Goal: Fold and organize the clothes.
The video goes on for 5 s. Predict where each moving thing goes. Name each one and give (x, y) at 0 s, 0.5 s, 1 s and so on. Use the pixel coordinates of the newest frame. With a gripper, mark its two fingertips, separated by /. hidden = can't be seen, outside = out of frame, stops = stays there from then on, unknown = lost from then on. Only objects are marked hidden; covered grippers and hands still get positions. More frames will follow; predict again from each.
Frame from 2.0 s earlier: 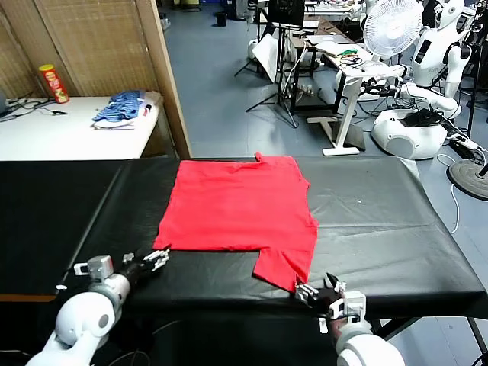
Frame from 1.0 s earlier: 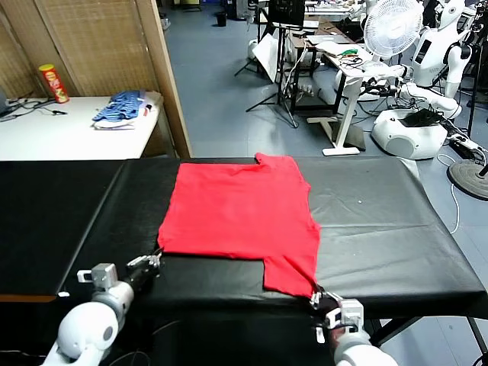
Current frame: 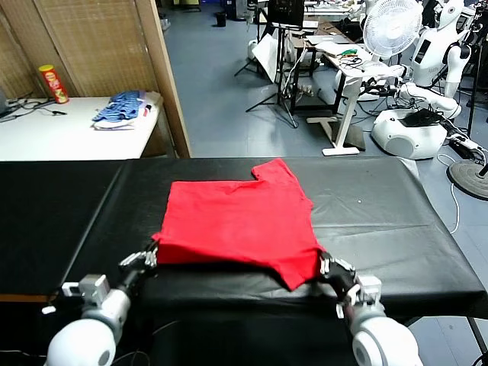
red T-shirt: (243, 223) (239, 213) (238, 213) (238, 213) (237, 215) (235, 226) (233, 242) (232, 247) stops
robot's left gripper: (159, 237)/(161, 237) (159, 229)/(162, 229) (158, 231)/(161, 231) (147, 243)/(175, 243) (160, 251)/(168, 251) (152, 263)/(155, 263) (149, 289)/(152, 289) (126, 283)/(159, 288) (140, 212)/(169, 213) (159, 199)/(183, 199) (163, 209)/(173, 209)
robot's right gripper: (317, 233)/(315, 233) (305, 213)/(302, 214) (307, 213)/(295, 216) (320, 235)/(296, 242) (309, 241)/(306, 241) (314, 258)/(312, 258) (313, 283)/(308, 284) (335, 265)/(303, 272) (333, 197)/(305, 201) (312, 184)/(288, 187) (295, 190)/(281, 192)

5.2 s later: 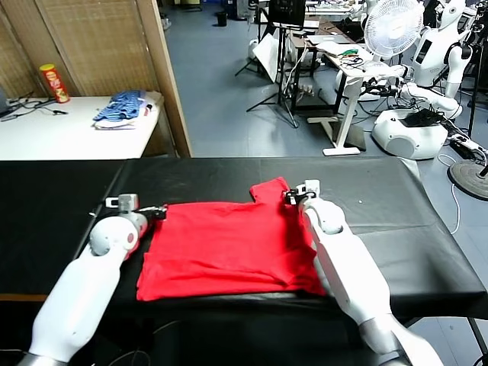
red T-shirt: (233, 246) (231, 244) (230, 246) (229, 256) (227, 264) (227, 265) (226, 265) (226, 263) (226, 258) stops
robot's left gripper: (168, 210)/(170, 210) (163, 198)/(165, 198) (152, 206)/(154, 206) (142, 225)/(145, 225) (136, 257)/(138, 258) (120, 257)/(150, 261) (139, 234)/(167, 233) (149, 241)/(165, 239) (151, 229)/(153, 229) (141, 227)/(151, 228) (126, 236)/(154, 234)
robot's right gripper: (288, 191)/(285, 191) (290, 180)/(288, 180) (311, 198)/(308, 199) (311, 229)/(309, 230) (311, 244)/(309, 245) (339, 228)/(312, 233) (313, 221)/(287, 225) (306, 227)/(284, 230) (303, 226)/(300, 226) (305, 227)/(295, 228) (327, 225)/(299, 227)

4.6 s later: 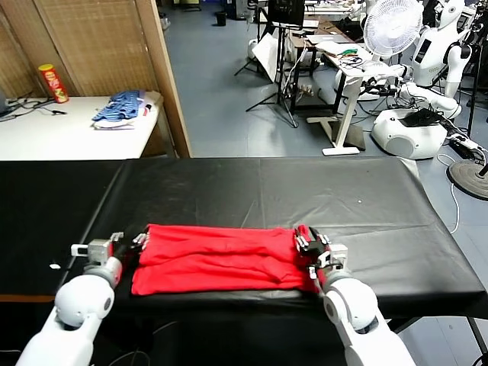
red T-shirt: (225, 259) (224, 259) (224, 259) (188, 254) (181, 252) (195, 251) (199, 251) (202, 252) (203, 253) (206, 251) (208, 250)
robot's left gripper: (134, 227)/(151, 227) (130, 241)/(158, 238) (145, 261)/(165, 258) (137, 252)/(140, 252) (103, 230)/(107, 231) (185, 236)/(188, 236) (217, 242)/(220, 242) (215, 233)/(236, 231) (176, 233)/(204, 231) (157, 237)/(183, 231) (164, 247)/(183, 236)
robot's right gripper: (311, 226)/(295, 227) (327, 225)/(299, 227) (327, 223)/(299, 226) (329, 222)/(301, 225) (330, 225)/(301, 227) (336, 229)/(307, 230) (330, 230)/(301, 232) (300, 230)/(273, 235) (253, 227)/(227, 239) (259, 230)/(234, 244) (278, 211)/(249, 219)

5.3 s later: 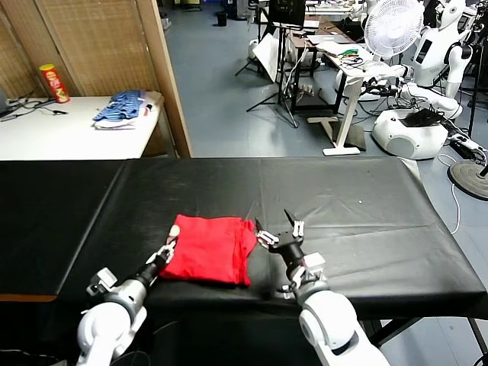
red T-shirt: (209, 249) (180, 242) (103, 222) (128, 235) (153, 243) (178, 237) (202, 231) (223, 226) stops
robot's left gripper: (173, 244)/(180, 238) (149, 234)/(152, 234) (85, 201)/(88, 202) (154, 227)/(157, 228) (195, 226)/(225, 242) (175, 209)/(209, 221) (161, 197)/(197, 208) (151, 206)/(185, 215) (139, 226)/(171, 228) (135, 264)/(168, 264) (137, 277)/(169, 277)
robot's right gripper: (283, 210)/(254, 217) (312, 220)/(282, 225) (318, 221)/(288, 226) (311, 224)/(281, 230) (262, 244)/(236, 249) (208, 249)/(185, 252) (194, 247)/(192, 248) (259, 215)/(256, 218) (299, 204)/(273, 222) (344, 251)/(310, 256) (351, 278)/(316, 280)

